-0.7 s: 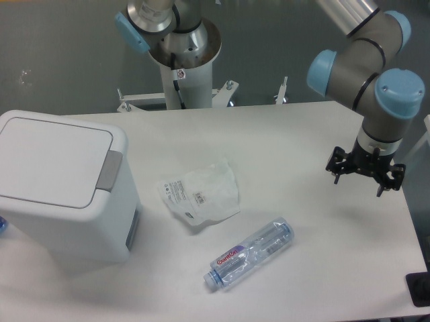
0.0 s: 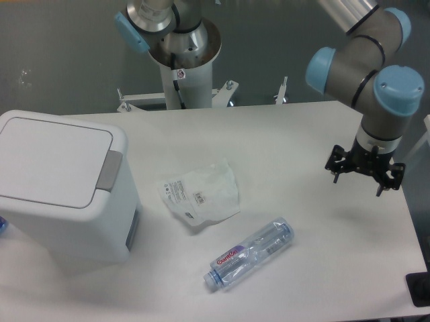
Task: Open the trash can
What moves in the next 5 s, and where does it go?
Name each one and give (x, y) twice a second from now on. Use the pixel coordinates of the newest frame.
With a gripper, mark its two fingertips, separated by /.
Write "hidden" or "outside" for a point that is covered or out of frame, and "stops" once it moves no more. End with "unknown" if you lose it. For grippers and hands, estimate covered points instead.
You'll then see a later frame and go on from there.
white trash can lid: (52, 162) (52, 162) (52, 162) (52, 162) (52, 162) (52, 162) (52, 162) (52, 162) (49, 160) (34, 152) (19, 144)
gripper: (380, 192)/(340, 180) (359, 190)/(319, 177) (343, 198)/(302, 191) (311, 210)/(268, 210) (277, 203)/(233, 207) (232, 195)/(183, 196) (186, 184)/(136, 180) (171, 181)/(121, 176) (165, 181)/(116, 175) (166, 183)/(117, 177) (167, 179)/(116, 173)

